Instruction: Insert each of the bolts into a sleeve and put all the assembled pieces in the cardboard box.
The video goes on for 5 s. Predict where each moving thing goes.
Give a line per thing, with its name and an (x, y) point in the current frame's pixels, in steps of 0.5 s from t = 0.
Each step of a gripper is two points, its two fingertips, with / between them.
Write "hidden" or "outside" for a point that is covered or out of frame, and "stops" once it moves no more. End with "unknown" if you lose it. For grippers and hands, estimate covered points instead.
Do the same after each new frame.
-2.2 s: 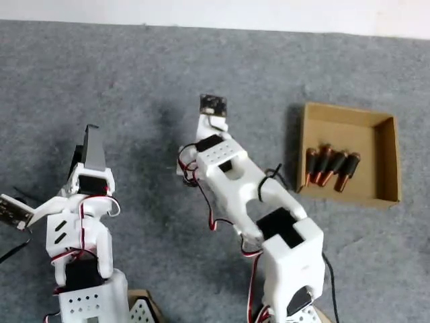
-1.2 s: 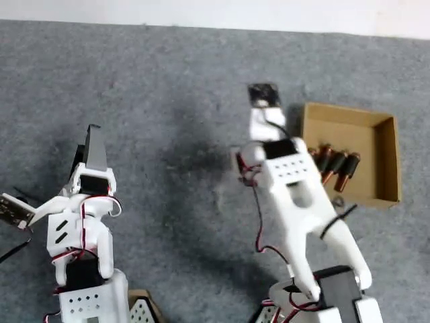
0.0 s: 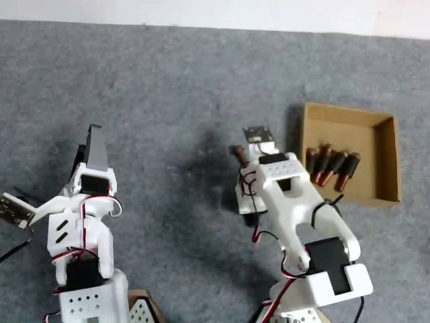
black sleeve: (251, 216) (251, 216) (252, 217) (253, 218) (253, 218) (243, 202) (241, 198) (241, 196) (241, 196) (243, 195) (247, 192)
right gripper: (246, 216)/(259, 212) (246, 216)/(262, 212) (247, 218)/(265, 213) (248, 219)/(266, 215) (248, 219)/(267, 215) (239, 205)/(255, 199) (236, 196)/(253, 191) (234, 198)/(251, 193) (234, 200)/(248, 196) (237, 198)/(250, 194) (242, 195)/(255, 191)

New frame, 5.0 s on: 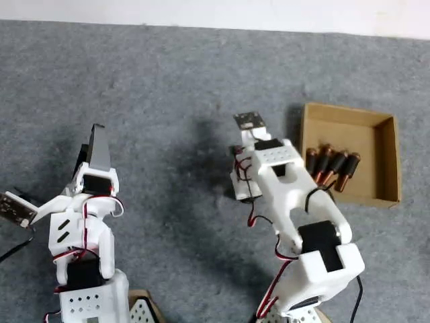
copper bolt: (246, 166) (246, 166) (246, 166) (246, 166) (246, 166) (246, 166) (246, 166) (239, 169) (231, 175) (215, 159) (201, 141)
black sleeve: (247, 192) (257, 182) (272, 186) (279, 189) (287, 191) (290, 192) (290, 192) (290, 192) (285, 185) (264, 178) (239, 182)
left gripper: (85, 144)/(99, 124) (85, 144)/(99, 124) (139, 153)/(160, 139) (178, 158)/(201, 148) (216, 164)/(242, 156) (235, 169)/(258, 163) (237, 173)/(255, 169) (234, 174)/(246, 171) (227, 178)/(236, 176) (212, 166)/(221, 163) (201, 150)/(211, 146)
right gripper: (242, 195)/(255, 191) (251, 184)/(264, 181) (264, 189)/(279, 187) (271, 191)/(287, 189) (278, 193)/(294, 190) (280, 194)/(296, 191) (280, 194)/(296, 191) (280, 194)/(296, 191) (275, 187)/(292, 183) (255, 182)/(271, 177) (231, 186)/(246, 178)

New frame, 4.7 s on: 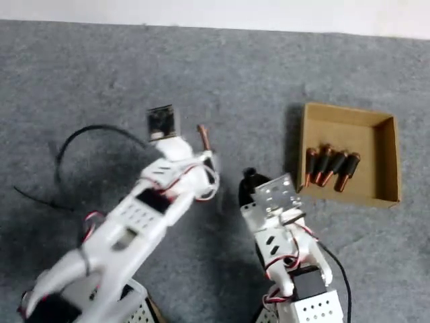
copper bolt: (206, 147) (198, 137) (211, 145) (211, 145) (211, 146) (212, 150) (212, 155) (212, 154) (188, 159) (177, 164) (177, 168)
black sleeve: (252, 178) (230, 186) (230, 186) (230, 186) (230, 186) (231, 186) (231, 186) (231, 186) (236, 180) (243, 177) (243, 177)
left gripper: (204, 156)/(213, 152) (198, 146)/(209, 142) (210, 151)/(221, 149) (210, 153)/(222, 151) (210, 154)/(222, 152) (210, 157)/(222, 155) (210, 160)/(222, 159) (209, 159)/(221, 158) (186, 166)/(197, 164) (173, 170)/(183, 168) (168, 165)/(187, 159)
right gripper: (244, 182)/(259, 176) (222, 189)/(237, 180) (222, 189)/(237, 180) (222, 189)/(237, 180) (222, 189)/(237, 180) (223, 188)/(237, 179) (223, 188)/(237, 178) (223, 188)/(237, 177) (228, 184)/(242, 174) (235, 181)/(249, 172) (235, 181)/(249, 172)

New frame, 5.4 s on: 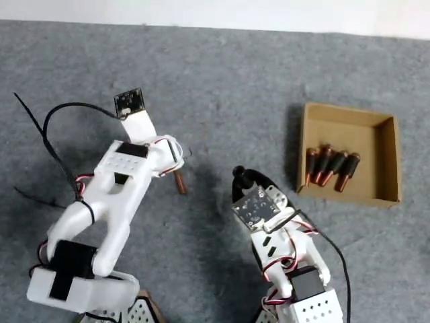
copper bolt: (177, 172) (177, 172) (173, 171) (169, 170) (172, 163) (184, 154) (193, 155) (200, 167) (196, 164) (187, 156) (173, 157)
black sleeve: (243, 177) (243, 177) (241, 177) (240, 178) (234, 180) (226, 184) (226, 184) (226, 184) (226, 184) (229, 183) (234, 181)
left gripper: (164, 161)/(189, 152) (166, 161)/(186, 156) (163, 162)/(179, 157) (159, 162)/(172, 158) (162, 156)/(174, 152) (170, 147)/(185, 142) (176, 148)/(191, 143) (183, 161)/(198, 157) (179, 159)/(194, 155) (170, 151)/(185, 146) (159, 150)/(171, 144)
right gripper: (235, 181)/(249, 172) (235, 181)/(249, 172) (234, 182)/(247, 172) (233, 182)/(246, 172) (227, 185)/(240, 174) (219, 188)/(233, 177) (219, 188)/(233, 177) (219, 188)/(233, 177) (219, 188)/(233, 178) (222, 187)/(236, 176) (226, 185)/(240, 174)

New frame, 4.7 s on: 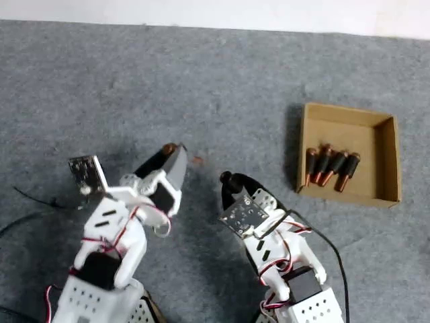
copper bolt: (183, 154) (166, 158) (164, 158) (163, 158) (163, 157) (163, 157) (175, 152) (194, 149) (210, 162) (208, 163) (203, 161)
black sleeve: (231, 182) (235, 180) (235, 180) (235, 180) (235, 180) (235, 180) (235, 180) (230, 183) (229, 184) (224, 187) (223, 187)
left gripper: (168, 149)/(183, 144) (153, 151)/(164, 145) (152, 150)/(163, 144) (151, 149)/(162, 143) (151, 148)/(162, 142) (151, 148)/(162, 142) (162, 137)/(175, 131) (176, 134)/(193, 129) (195, 145)/(211, 142) (193, 144)/(209, 142) (188, 143)/(203, 140)

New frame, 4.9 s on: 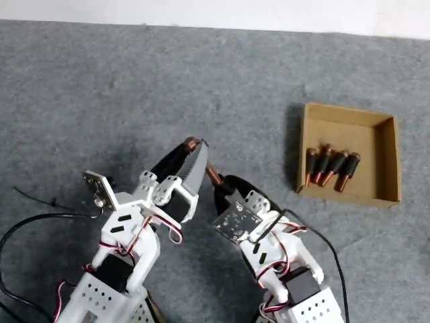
copper bolt: (204, 161) (201, 161) (199, 161) (196, 163) (194, 165) (203, 171) (219, 183) (219, 182) (219, 182) (243, 172) (282, 161)
black sleeve: (224, 186) (221, 187) (218, 188) (213, 191) (212, 193) (217, 187) (222, 184) (222, 184) (222, 184) (244, 171) (282, 157)
left gripper: (188, 143)/(204, 140) (187, 143)/(202, 139) (185, 142)/(201, 139) (183, 143)/(198, 140) (181, 146)/(196, 142) (189, 154)/(204, 150) (204, 170)/(218, 168) (203, 169)/(218, 167) (203, 169)/(218, 166) (186, 162)/(207, 157) (171, 156)/(188, 151)
right gripper: (217, 190)/(230, 178) (214, 191)/(226, 179) (211, 192)/(223, 180) (207, 195)/(219, 183) (206, 197)/(218, 185) (210, 192)/(224, 179) (214, 189)/(228, 176) (214, 189)/(228, 175) (215, 188)/(228, 174) (235, 174)/(251, 164) (272, 156)/(290, 152)

